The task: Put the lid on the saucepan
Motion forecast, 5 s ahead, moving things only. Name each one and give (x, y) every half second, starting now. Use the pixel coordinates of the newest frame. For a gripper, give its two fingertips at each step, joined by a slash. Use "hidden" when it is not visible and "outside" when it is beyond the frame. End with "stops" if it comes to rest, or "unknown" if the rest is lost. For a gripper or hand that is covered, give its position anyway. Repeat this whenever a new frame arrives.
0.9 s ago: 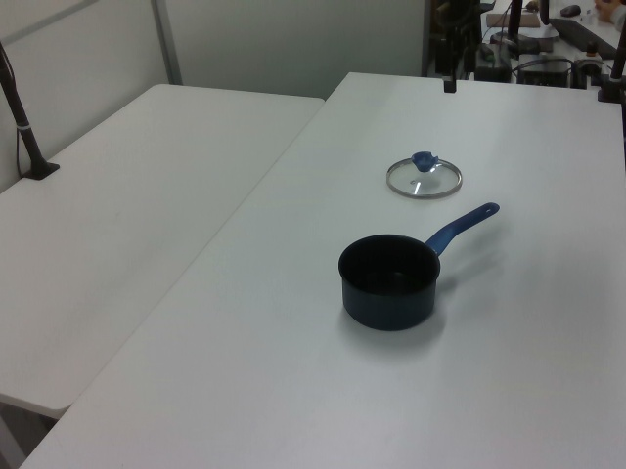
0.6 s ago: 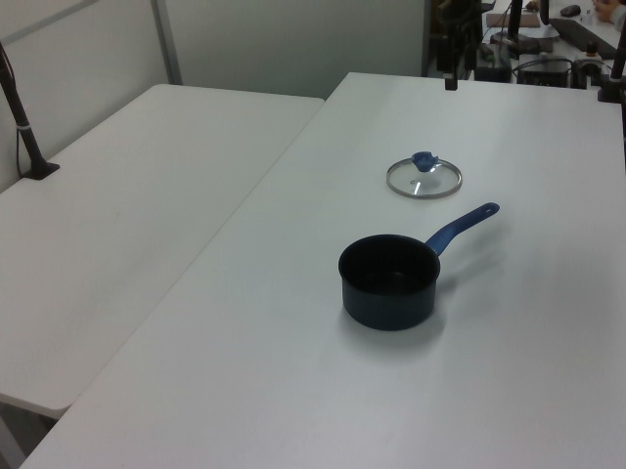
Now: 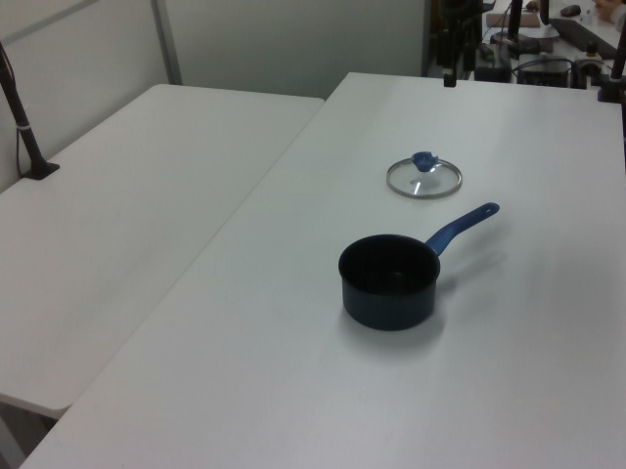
gripper: (468, 72)/(450, 88) (457, 93)/(437, 109) (444, 122)/(422, 137) (443, 140)/(421, 155) (441, 151)/(418, 165) (441, 149)/(418, 162) (441, 148)/(417, 161) (441, 145)/(414, 157) (439, 149)/(412, 161) (436, 152)/(411, 164) (433, 167)/(416, 175)

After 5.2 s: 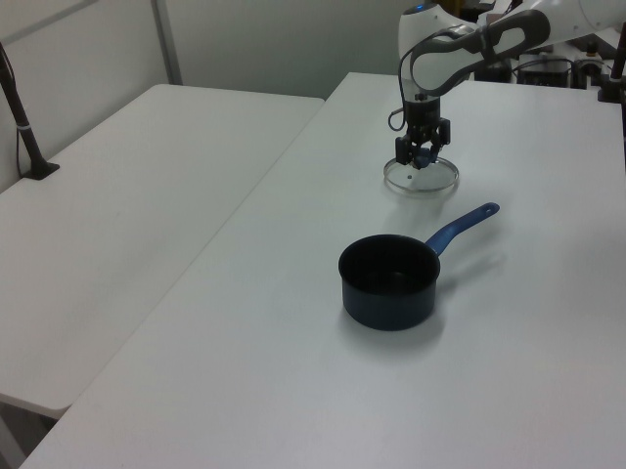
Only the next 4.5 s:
glass lid with blue knob: (421, 172) (420, 156) (403, 163) (380, 181) (378, 220) (385, 254) (389, 262) stops
gripper: (432, 168)/(417, 175) (433, 151)/(419, 158) (413, 137)/(400, 144) (389, 174)/(377, 183) (388, 214)/(376, 226) (394, 245)/(384, 260) (398, 254)/(388, 269) (399, 253)/(388, 270) (403, 240)/(382, 271) (413, 190)/(393, 218)

